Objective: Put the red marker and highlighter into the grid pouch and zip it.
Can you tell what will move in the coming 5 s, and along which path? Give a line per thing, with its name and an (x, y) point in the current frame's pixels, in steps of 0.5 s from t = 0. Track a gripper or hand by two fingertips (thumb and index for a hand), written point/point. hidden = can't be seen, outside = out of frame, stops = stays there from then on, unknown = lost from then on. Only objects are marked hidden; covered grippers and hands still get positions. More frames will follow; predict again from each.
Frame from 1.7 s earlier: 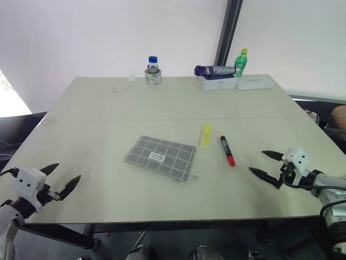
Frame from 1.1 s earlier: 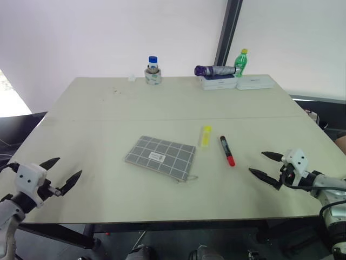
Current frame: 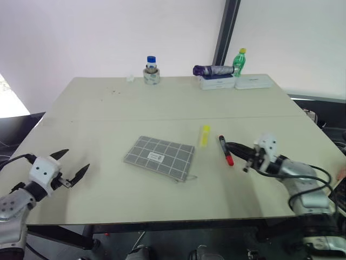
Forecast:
gray grid pouch: (161, 158) (162, 158) (163, 158) (165, 158) (169, 159) (164, 158) (155, 157) (154, 157) (156, 157) (152, 160) (148, 165)
left gripper: (69, 149)/(90, 164) (91, 144)/(106, 161) (112, 139)/(123, 159) (132, 137)/(137, 159) (139, 144)/(140, 167) (139, 147)/(138, 170) (123, 143)/(127, 165) (103, 138)/(110, 160) (120, 141)/(121, 162) (134, 146)/(128, 169) (132, 155)/(124, 179)
right gripper: (225, 143)/(224, 145) (219, 144)/(218, 146) (213, 145)/(212, 146) (209, 145)/(207, 146) (207, 145)/(206, 147) (198, 147)/(197, 148) (194, 146)/(193, 148) (197, 146)/(196, 148) (192, 142)/(191, 143) (184, 140)/(183, 142) (186, 140)/(185, 142)
human hand: (343, 169)/(337, 178) (343, 162)/(339, 180) (343, 155)/(340, 182) (343, 149)/(340, 183) (342, 148)/(340, 182) (342, 149)/(339, 182) (341, 149)/(337, 180) (339, 148)/(335, 179) (342, 150)/(338, 182) stops

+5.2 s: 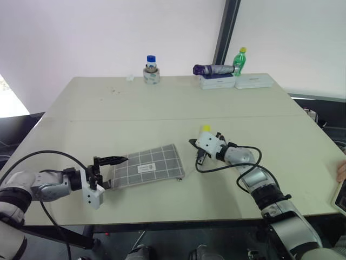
gray grid pouch: (147, 167) (149, 166) (149, 164) (146, 158) (145, 154) (147, 153) (150, 153) (152, 152) (152, 149) (149, 145) (149, 142)
left gripper: (129, 159)/(122, 182) (133, 171)/(129, 181) (134, 174)/(130, 179) (132, 167)/(129, 174) (132, 161)/(129, 168) (134, 159)/(131, 166) (138, 160)/(135, 167) (141, 158)/(138, 165) (141, 155)/(138, 162) (137, 151)/(135, 158) (134, 149)/(133, 155)
right gripper: (190, 139)/(189, 141) (193, 144)/(192, 145) (196, 144)/(195, 145) (196, 145)/(188, 156) (185, 149)/(173, 163) (176, 156)/(170, 162) (157, 163)/(156, 166) (143, 168)/(142, 172) (141, 167)/(140, 176) (160, 151)/(157, 169) (194, 127)/(182, 138)

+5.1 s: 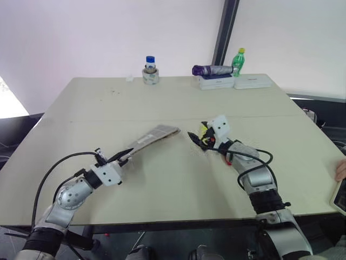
gray grid pouch: (149, 142) (144, 145) (146, 144) (148, 144) (149, 145) (148, 142) (152, 142) (155, 147) (159, 148) (159, 146) (158, 145)
yellow highlighter: (206, 136) (206, 136) (206, 136) (203, 135) (199, 134) (191, 133) (185, 141) (170, 149) (165, 151) hidden hidden
left gripper: (134, 148)/(132, 155) (128, 152)/(127, 159) (130, 150)/(129, 157) (132, 152)/(131, 159) (132, 153)/(132, 160) (134, 149)/(135, 153) (135, 149)/(136, 153) (139, 153)/(138, 158) (147, 152)/(146, 157) (143, 151)/(143, 156) (139, 151)/(139, 156)
right gripper: (201, 122)/(188, 132) (229, 152)/(208, 162) (223, 138)/(202, 146) (210, 136)/(195, 142) (202, 137)/(196, 141) (204, 136)/(197, 144) (197, 141)/(192, 150) (182, 144)/(181, 154) (165, 144)/(164, 155) (200, 141)/(191, 158) (241, 147)/(221, 155)

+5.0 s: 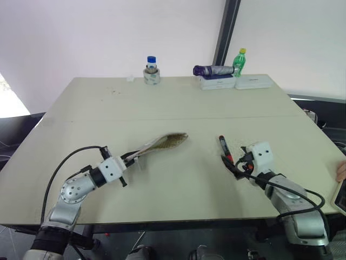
gray grid pouch: (158, 145) (158, 146) (158, 147) (160, 144) (162, 141) (161, 142) (162, 143) (165, 144) (167, 145) (165, 147) (168, 148)
red and black marker: (228, 151) (227, 151) (225, 150) (194, 154) (190, 147) (193, 144) (188, 144) (177, 146) (168, 146) hidden hidden
left gripper: (139, 151)/(139, 156) (140, 152)/(139, 158) (140, 154)/(139, 160) (142, 149)/(142, 154) (146, 149)/(146, 154) (145, 149)/(145, 154) (145, 149)/(145, 155) (147, 150)/(147, 156) (148, 150)/(148, 155) (155, 152)/(154, 158) (157, 154)/(155, 159)
right gripper: (241, 147)/(221, 155) (233, 149)/(221, 154) (227, 149)/(221, 153) (198, 152)/(196, 158) (194, 144)/(192, 151) (197, 141)/(196, 148) (192, 139)/(192, 149) (181, 136)/(182, 151) (177, 127)/(178, 149) (175, 167)/(168, 184) (155, 161)/(146, 174)
human hand: (344, 153)/(336, 180) (345, 154)/(338, 181) (345, 154)/(339, 183) (345, 154)/(338, 182) (345, 155)/(339, 183) (345, 155)/(339, 183) outside outside outside (325, 243)/(321, 250) (325, 235)/(319, 242)

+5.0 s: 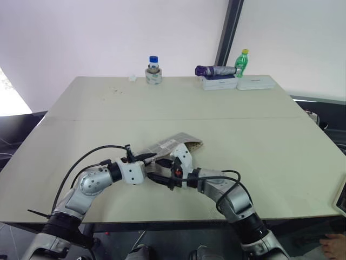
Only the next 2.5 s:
gray grid pouch: (168, 148) (168, 148) (161, 155) (159, 139) (162, 141) (163, 142)
left gripper: (157, 154)/(155, 159) (157, 154)/(155, 160) (150, 165)/(147, 171) (144, 142)/(143, 147) (118, 142)/(129, 157) (97, 146)/(114, 164)
right gripper: (155, 161)/(146, 174) (154, 164)/(153, 167) (201, 154)/(200, 157) (194, 134)/(193, 136) (213, 133)/(205, 145) (230, 134)/(218, 150)
human hand: (325, 235)/(319, 242) (330, 234)/(324, 240) (339, 236)/(338, 242) (341, 238)/(338, 244) outside outside

